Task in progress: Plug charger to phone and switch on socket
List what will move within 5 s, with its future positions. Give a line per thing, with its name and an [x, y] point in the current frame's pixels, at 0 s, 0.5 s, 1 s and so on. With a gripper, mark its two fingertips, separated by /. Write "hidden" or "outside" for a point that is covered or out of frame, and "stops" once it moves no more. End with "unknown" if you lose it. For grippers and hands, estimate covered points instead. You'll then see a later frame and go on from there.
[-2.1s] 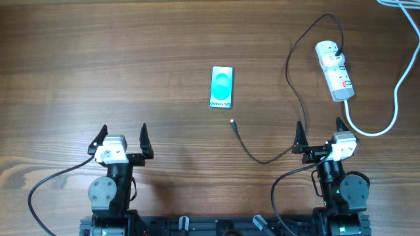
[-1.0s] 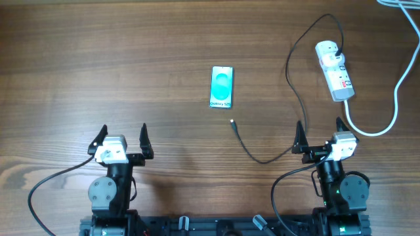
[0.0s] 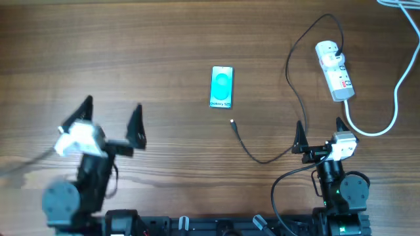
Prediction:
blue Galaxy smartphone: [222, 87] [222, 87] [222, 87] [222, 87] [222, 87] [222, 87] [222, 87] [221, 89] [218, 91] [211, 92] [211, 92]
robot's left gripper: [94, 97]/[139, 105] [140, 45]/[176, 39] [202, 72]/[234, 70] [211, 80]/[240, 82] [210, 86]/[237, 89] [210, 88]/[237, 91] [212, 90]/[233, 92] [211, 91]/[232, 93] [210, 91]/[230, 93] [206, 84]/[229, 84] [196, 89]/[225, 89]

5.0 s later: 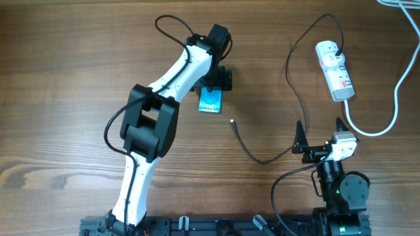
blue Galaxy smartphone: [211, 92] [216, 92] [217, 91] [217, 90] [213, 85] [225, 69] [229, 58] [230, 49] [230, 48] [230, 47] [233, 40]
robot's left gripper: [196, 89]/[225, 89] [205, 97]/[229, 100] [206, 96]/[228, 98] [209, 92]/[226, 94] [206, 88]/[224, 87] [219, 77]/[232, 67] [226, 60]/[234, 43] [230, 58]/[236, 38] [230, 56]/[237, 37] [230, 56]/[236, 37] [226, 44]/[233, 23]
robot's right gripper: [300, 122]/[336, 119] [300, 122]/[336, 119] [300, 122]/[336, 119] [300, 122]/[336, 119] [300, 122]/[336, 119] [317, 125]/[338, 110] [241, 67]/[277, 67] [221, 56]/[244, 56] [230, 51]/[243, 52] [234, 51]/[235, 51] [236, 46]/[237, 46]

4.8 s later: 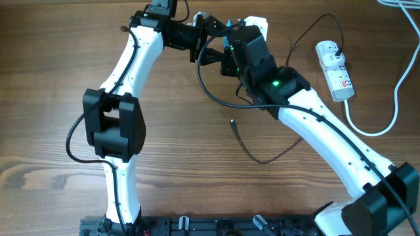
blue Galaxy smartphone: [229, 46] [240, 31] [240, 28] [225, 26] [223, 27] [219, 23] [181, 33] [175, 35] stops
robot's left gripper: [229, 55]/[236, 36] [200, 33]/[203, 9] [204, 34]/[205, 10] [214, 36]/[215, 16] [214, 32]/[215, 21] [214, 24]/[214, 24] [175, 35]/[175, 35] stops
robot's right gripper: [234, 50]/[235, 50] [242, 39]/[243, 40] [233, 33]/[233, 34] [221, 32]/[221, 33] [217, 34]/[217, 35] [213, 27]/[215, 40] [212, 53]/[243, 59] [228, 98]/[259, 92] [232, 123]/[244, 119] [232, 130]/[238, 128] [234, 129]/[235, 128]

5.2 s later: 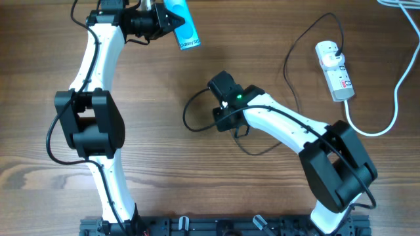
blue Galaxy smartphone: [182, 22] [195, 17] [193, 19] [171, 17] [161, 16] [158, 18] [157, 18] [165, 20] stops
black charger cable plug: hidden [214, 94] [212, 85] [212, 85] [212, 85] [212, 85] [221, 100] [222, 99] hidden hidden hidden
robot's left gripper: [184, 21]/[184, 21] [196, 14]/[196, 14] [188, 18]/[188, 18] [181, 17]/[182, 17] [157, 16]/[158, 16] [158, 17]/[158, 17] [158, 17]/[158, 17] [167, 18]/[167, 17] stops
robot's right gripper: [226, 120]/[227, 119] [213, 97]/[213, 97] [217, 92]/[233, 89] [210, 62]/[231, 60] [200, 59]/[226, 59] [208, 115]/[231, 111] [241, 153]/[263, 147] [210, 92]/[232, 91] [216, 107]/[229, 106] [220, 105]/[225, 104] [221, 105]/[222, 105]

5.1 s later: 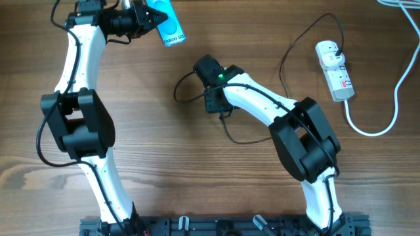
blue Galaxy smartphone: [166, 20] [175, 17] [189, 18] [197, 20] [198, 21] [199, 21] [198, 21] [196, 19] stops
black charger cable plug: hidden [201, 69] [202, 64] [204, 59] [204, 56] [203, 54] [204, 53] [202, 51] stops
robot's left gripper: [166, 18]/[167, 18] [172, 11]/[172, 11] [192, 15]/[192, 15] [198, 17]/[198, 17] [201, 18]/[201, 18] [201, 17]/[201, 17] [201, 17]/[201, 17] [198, 16]/[198, 16] [194, 14]/[194, 14] [193, 13]/[193, 13] [197, 14]/[197, 14]
robot's right gripper: [221, 105]/[222, 105] [204, 82]/[204, 82] [202, 74]/[202, 74] [208, 69]/[208, 69] [205, 66]/[206, 66] [206, 65]/[206, 65] [206, 63]/[206, 63] [204, 60]/[204, 60] [201, 56]/[201, 56] [199, 54]/[201, 53] [194, 51]/[207, 46]

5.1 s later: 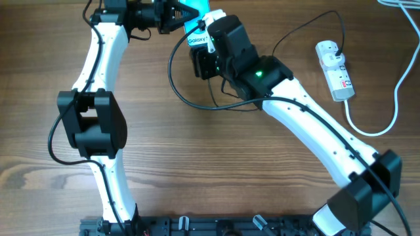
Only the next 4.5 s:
blue Galaxy smartphone: [196, 18] [213, 52] [231, 83] [234, 84] [236, 85] stops
black charger cable plug: [201, 50] [217, 84] [229, 111] [232, 111] [234, 112] stops
robot's left gripper: [198, 15]/[198, 14] [215, 51]/[215, 51] [233, 82]/[233, 82] [229, 86]/[232, 85] [221, 83]/[238, 78] [158, 22]/[190, 20] [157, 26]/[189, 23] stops
robot's right gripper: [192, 54]/[214, 47] [259, 43]/[291, 47] [297, 48]/[328, 59] [297, 53]/[328, 64] [298, 54]/[331, 67] [393, 56]/[415, 85] [359, 74]/[376, 98] [344, 66]/[363, 88] [344, 67]/[363, 88] [341, 68]/[361, 89]

